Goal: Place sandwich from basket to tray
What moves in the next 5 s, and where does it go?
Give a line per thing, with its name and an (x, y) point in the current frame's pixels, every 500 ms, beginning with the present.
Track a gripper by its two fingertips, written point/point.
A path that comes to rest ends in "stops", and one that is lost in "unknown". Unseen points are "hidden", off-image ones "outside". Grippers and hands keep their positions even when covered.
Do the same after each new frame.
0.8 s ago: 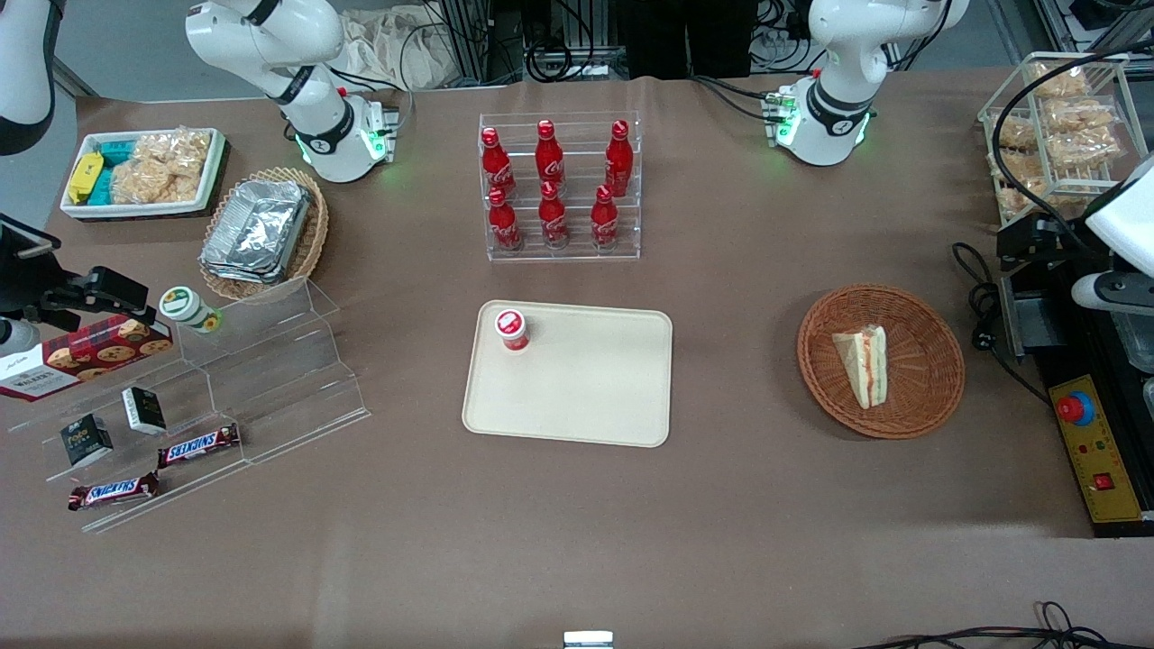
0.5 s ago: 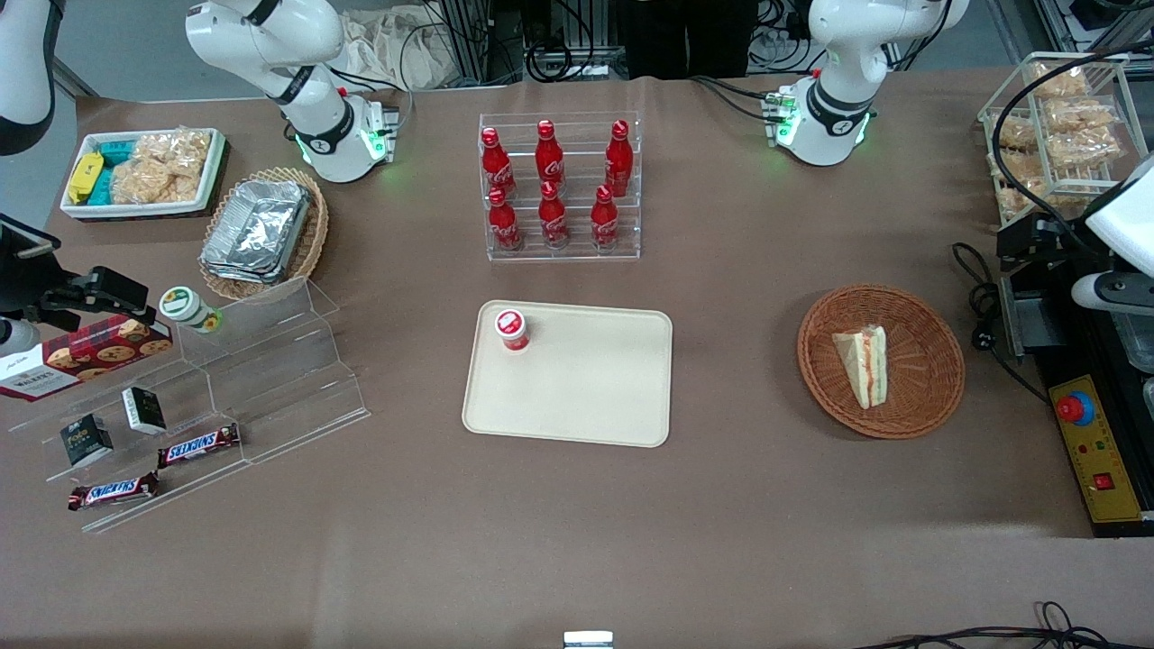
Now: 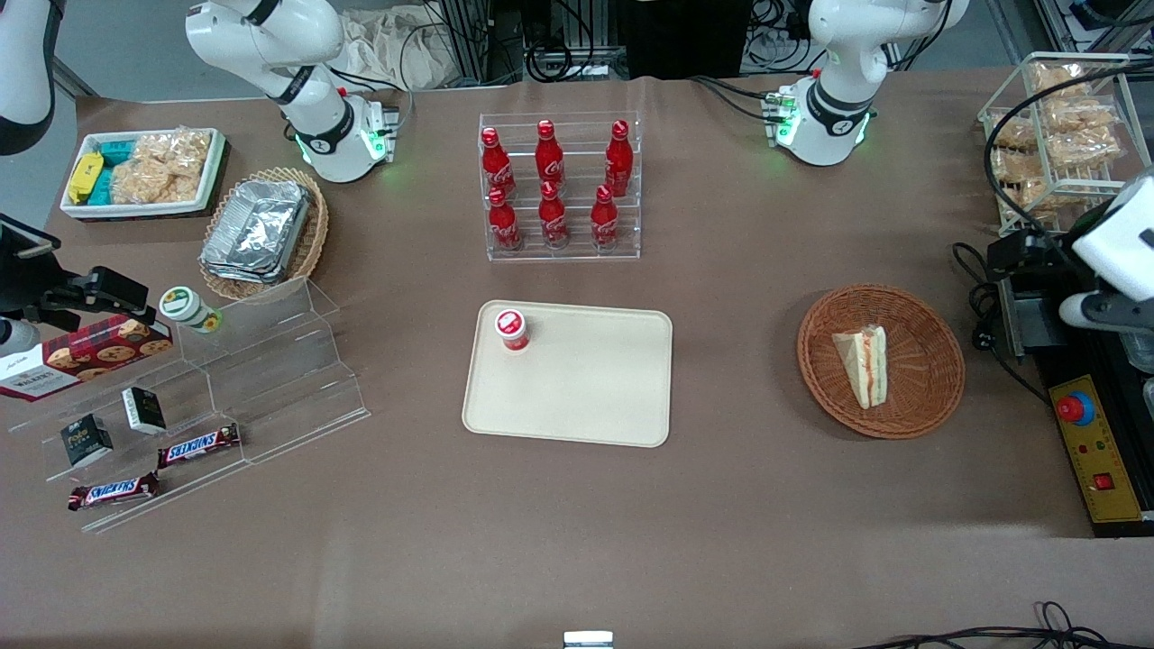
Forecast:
wrapped triangular sandwich: (862, 364) (862, 364) (862, 364) (862, 364) (862, 364) (862, 364) (892, 366) (910, 351) (843, 303) (752, 270) hidden
gripper: (994, 281)/(1078, 289) (940, 332)/(1009, 331) (880, 360)/(938, 351) (857, 358)/(910, 350) (846, 359)/(894, 351) (847, 358)/(876, 353) (870, 361)/(892, 358) (909, 345)/(936, 344) (831, 291)/(861, 290) (669, 258)/(698, 257) (606, 327)/(632, 327)

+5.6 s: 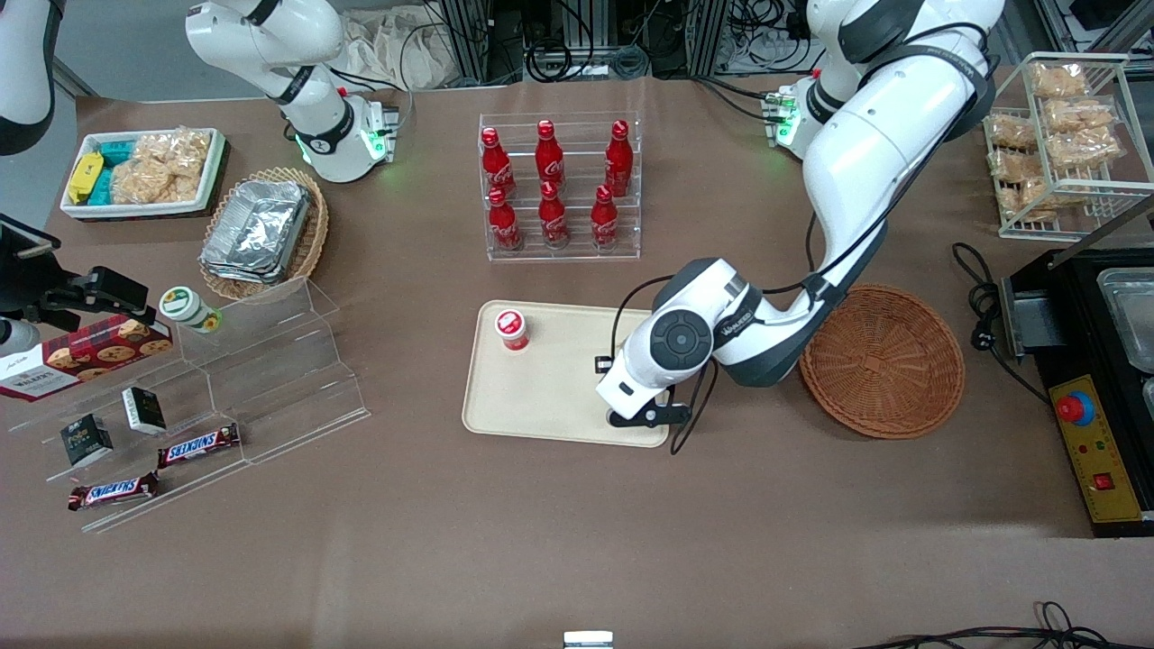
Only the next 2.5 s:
gripper: (618, 373)/(640, 372) (600, 374)/(634, 372) (603, 381)/(654, 376) (682, 363)/(744, 355) (794, 347)/(865, 342) (902, 320)/(982, 318)

